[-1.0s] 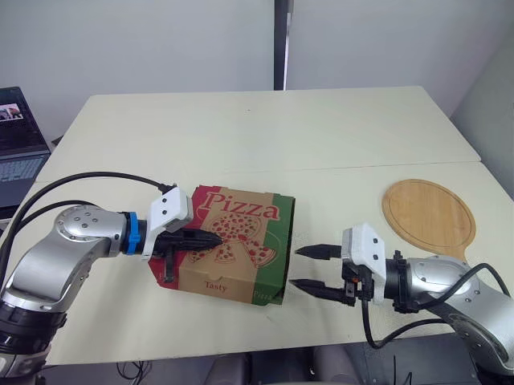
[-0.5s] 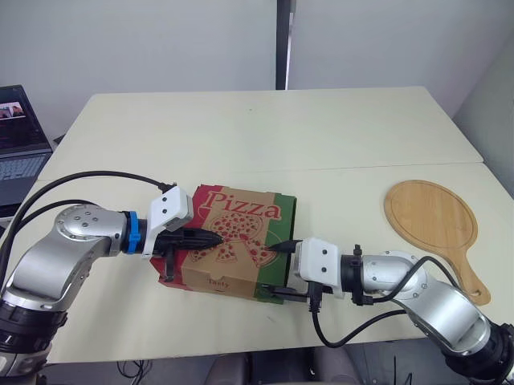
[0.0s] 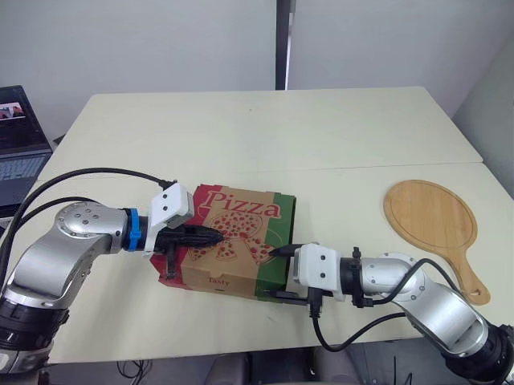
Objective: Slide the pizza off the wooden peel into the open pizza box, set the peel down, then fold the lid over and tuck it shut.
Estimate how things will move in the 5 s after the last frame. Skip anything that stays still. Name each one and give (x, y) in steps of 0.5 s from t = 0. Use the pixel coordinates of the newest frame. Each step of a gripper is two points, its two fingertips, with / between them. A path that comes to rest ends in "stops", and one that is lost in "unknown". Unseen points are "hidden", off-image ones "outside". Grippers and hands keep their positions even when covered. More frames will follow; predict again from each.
cardboard pizza box: (230, 243) (230, 243) (230, 243) (230, 243) (230, 243) (230, 243) (232, 242) (237, 244) stops
left gripper: (224, 235)/(223, 238) (223, 238)/(223, 242) (223, 242)/(222, 245) (218, 237)/(217, 241) (206, 221)/(206, 225) (141, 256)/(140, 259) (162, 249)/(162, 252) (177, 251)/(177, 254) (184, 246)/(184, 249) (203, 254)/(202, 257) (184, 241)/(184, 243)
right gripper: (268, 253)/(263, 291) (275, 252)/(269, 290) (282, 251)/(276, 289) (277, 256)/(273, 284) (256, 269)/(256, 272) (253, 266)/(253, 269) (251, 266)/(251, 268) (249, 265)/(249, 267) (253, 265)/(253, 268) (255, 266)/(255, 269) (272, 246)/(272, 249)

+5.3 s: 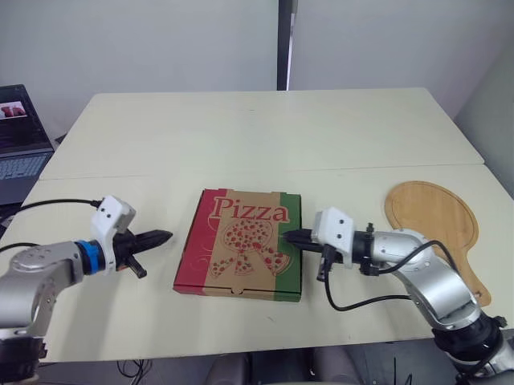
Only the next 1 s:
cardboard pizza box: (241, 245) (256, 243) (256, 243)
left gripper: (172, 233)/(173, 235) (201, 243)/(201, 246) (145, 248)/(145, 250)
right gripper: (282, 234)/(283, 237) (324, 232)/(325, 234) (402, 214)/(402, 217)

